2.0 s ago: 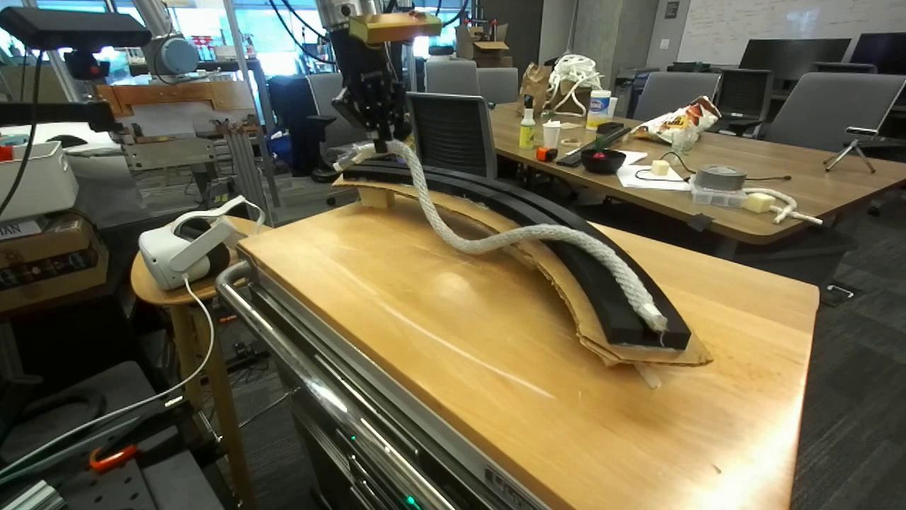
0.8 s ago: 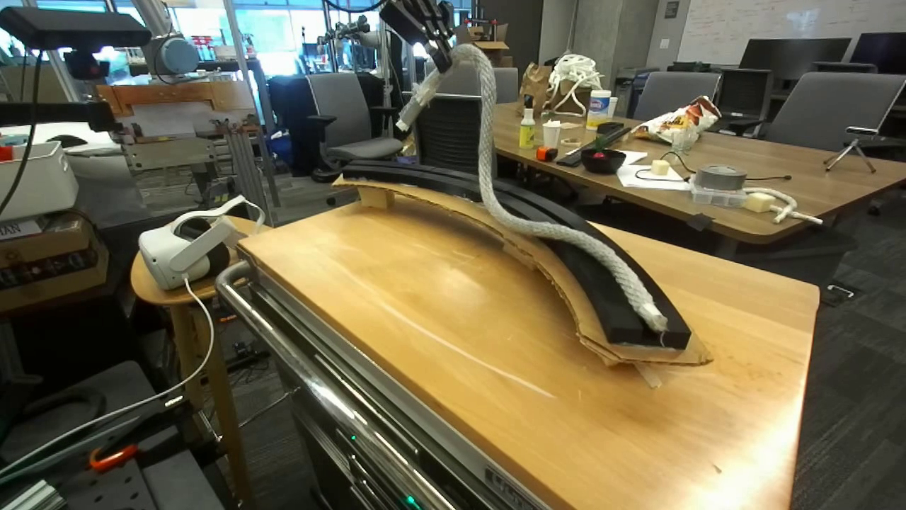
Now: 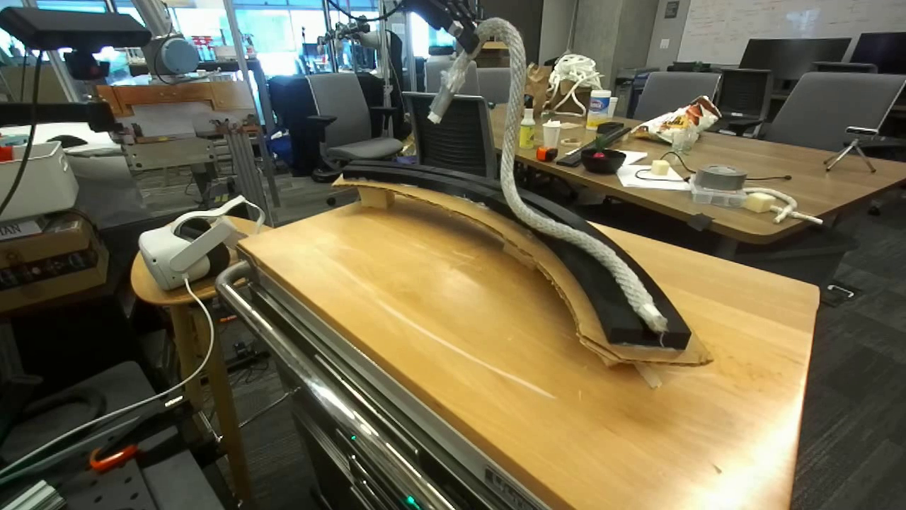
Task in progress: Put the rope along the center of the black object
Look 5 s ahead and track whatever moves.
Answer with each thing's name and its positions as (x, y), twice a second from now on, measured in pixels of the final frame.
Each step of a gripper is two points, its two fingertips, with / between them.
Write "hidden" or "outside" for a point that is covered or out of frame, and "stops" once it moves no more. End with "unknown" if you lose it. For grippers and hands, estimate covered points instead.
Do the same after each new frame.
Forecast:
white rope: (537, 173) (548, 164) (562, 161) (564, 169) (559, 180) (548, 188) (539, 191) (532, 189) (533, 202) (526, 206) (515, 203)
gripper: (481, 45)/(476, 45) (504, 30)/(500, 31) (518, 15)/(514, 16) (523, 48)/(519, 48) (502, 71)/(499, 70) (475, 93)/(472, 92) (462, 104)/(458, 103) (447, 91)/(443, 90) (442, 113)/(438, 112) (421, 122)/(417, 121) (406, 121)/(402, 120)

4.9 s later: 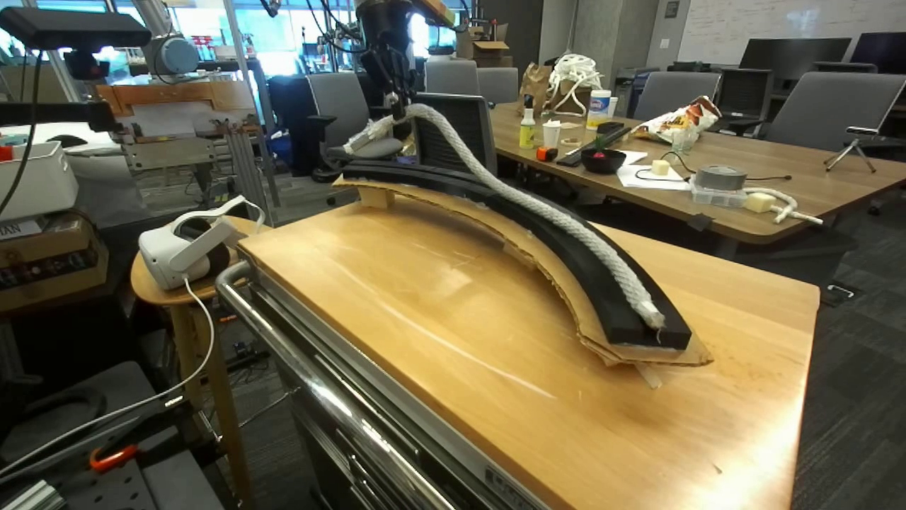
white rope: (514, 201) (523, 213) (524, 214) (524, 214) (535, 216) (535, 215) (534, 216) (531, 214) (531, 217) (534, 224) (535, 227)
gripper: (406, 120)/(402, 118) (411, 135)/(407, 134) (409, 140)/(405, 139) (407, 134)/(403, 132) (431, 129)/(426, 128) (424, 131)/(420, 131) (422, 143)/(418, 142) (412, 144)/(408, 143) (412, 156)/(408, 155) (407, 169)/(403, 168) (407, 172)/(403, 171)

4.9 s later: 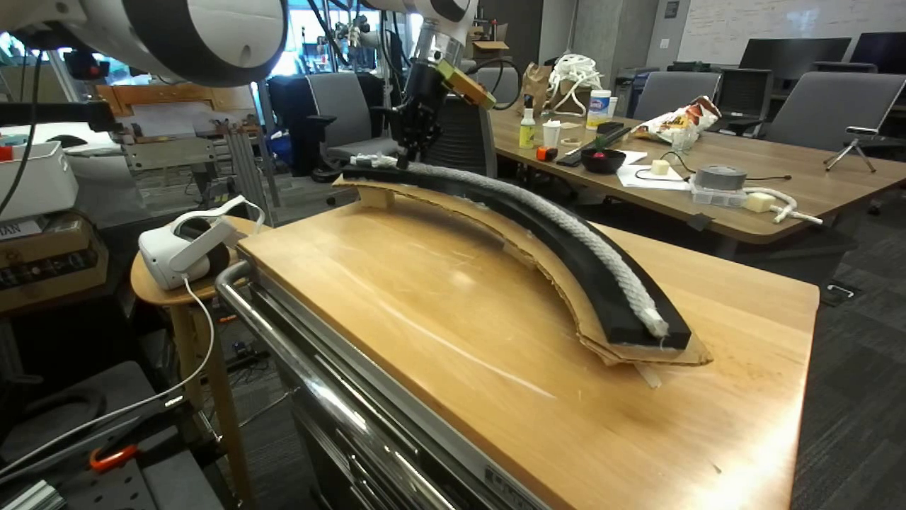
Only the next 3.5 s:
gripper: (407, 171)/(403, 170) (407, 172)/(403, 171) (407, 172)/(403, 171) (410, 170)/(405, 169) (421, 157)/(402, 156) (427, 72)/(400, 78) stops

